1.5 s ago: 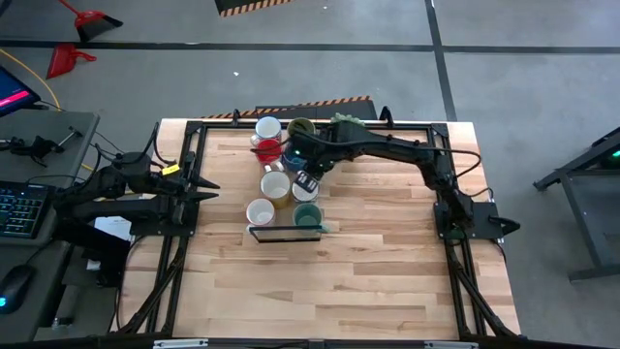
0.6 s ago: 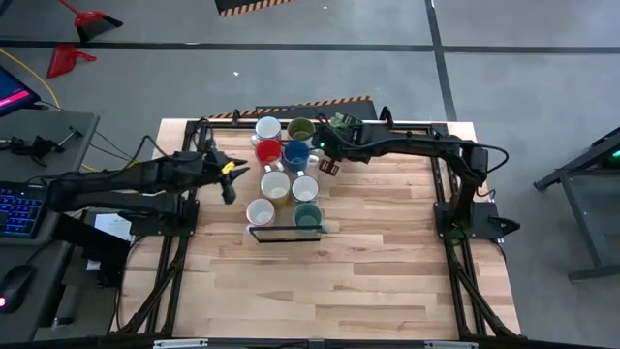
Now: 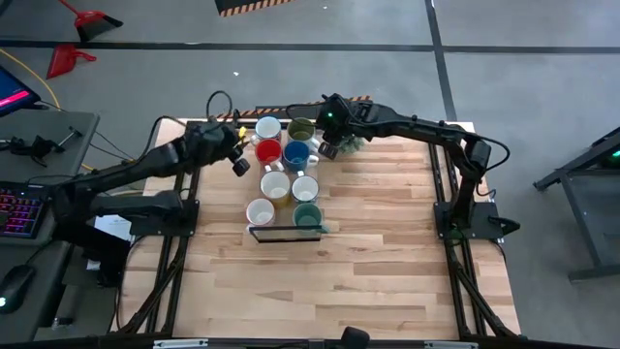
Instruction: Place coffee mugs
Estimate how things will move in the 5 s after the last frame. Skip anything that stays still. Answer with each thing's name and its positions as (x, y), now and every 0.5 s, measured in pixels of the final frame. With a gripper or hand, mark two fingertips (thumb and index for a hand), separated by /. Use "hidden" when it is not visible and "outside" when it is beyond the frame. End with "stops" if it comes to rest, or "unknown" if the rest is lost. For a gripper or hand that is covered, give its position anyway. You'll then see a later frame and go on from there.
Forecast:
robot's left gripper: (245, 137)/(248, 141) (248, 140)/(250, 144) (244, 141)/(246, 144) (244, 141)/(246, 144) (248, 144)/(251, 147) (253, 145)/(256, 148) (254, 148)/(257, 151) (229, 146)/(231, 150) (221, 174)/(223, 178) (242, 175)/(244, 179) (255, 179)/(256, 183)
robot's right gripper: (324, 134)/(326, 128) (322, 133)/(325, 128) (322, 132)/(325, 127) (322, 131)/(325, 126) (319, 133)/(322, 128) (318, 134)/(321, 129) (319, 136)/(322, 130) (335, 139)/(339, 133) (353, 169)/(356, 163) (341, 176)/(344, 170) (331, 172)/(334, 166)

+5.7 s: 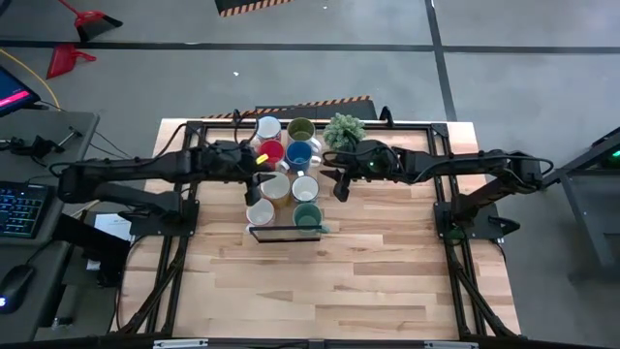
robot's left gripper: (274, 171)/(275, 175) (280, 181)/(281, 185) (276, 183)/(277, 188) (276, 176)/(277, 181) (254, 158)/(255, 163) (245, 167)/(247, 171) (245, 166)/(246, 171) (245, 166)/(246, 171) (242, 168)/(244, 172) (232, 187)/(234, 191) (233, 205)/(235, 209)
robot's right gripper: (320, 171)/(322, 165) (322, 172)/(325, 167) (324, 174)/(326, 168) (324, 174)/(326, 168) (330, 181)/(332, 175) (322, 187)/(324, 181) (320, 189)/(322, 183) (319, 191)/(321, 185) (318, 193)/(320, 187) (335, 170)/(339, 165) (336, 176)/(340, 170)

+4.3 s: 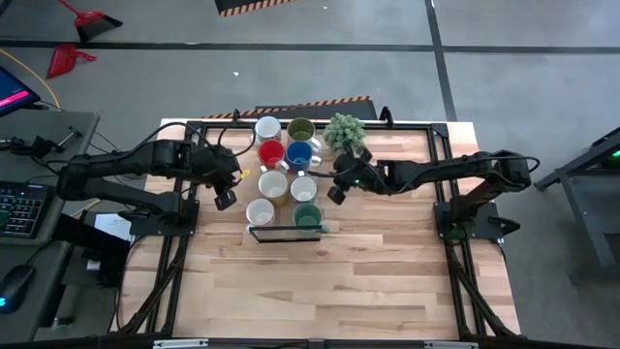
robot's left gripper: (235, 178)/(237, 182) (231, 198)/(233, 202) (239, 210)/(241, 214) (243, 209)/(245, 214) (250, 209)/(251, 214) (249, 209)/(250, 214) (239, 204)/(241, 209) (239, 204)/(241, 209) (239, 204)/(241, 209) (227, 198)/(228, 203) (222, 198)/(222, 202)
robot's right gripper: (327, 174)/(331, 169) (336, 173)/(340, 168) (336, 178)/(340, 173) (336, 179)/(339, 173) (336, 180)/(339, 175) (333, 189)/(336, 183) (327, 209)/(330, 203) (322, 213)/(324, 207) (322, 219)/(323, 213) (325, 213)/(326, 206) (360, 217)/(359, 210)

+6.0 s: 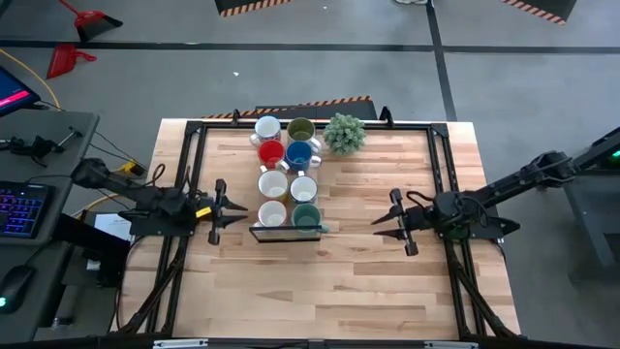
robot's left gripper: (249, 212)/(248, 217) (251, 200)/(251, 205) (254, 187)/(254, 192) stops
robot's right gripper: (374, 234)/(371, 227) (375, 225)/(374, 218) (371, 207)/(371, 200) (370, 203)/(370, 196) (370, 200)/(370, 193) (370, 202)/(370, 197) (372, 206)/(372, 200) (391, 218)/(389, 210) stops

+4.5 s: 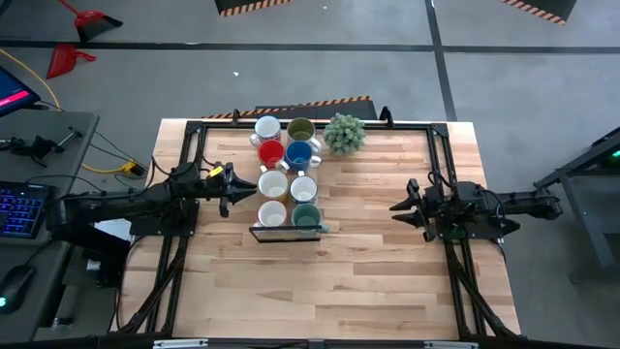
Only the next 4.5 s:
human hand: outside outside outside outside outside outside (0, 307)/(5, 292) (0, 289)/(8, 276) stops
robot's left gripper: (257, 187)/(257, 191) (257, 187)/(257, 191) (251, 200)/(251, 204) (243, 210)/(241, 215) stops

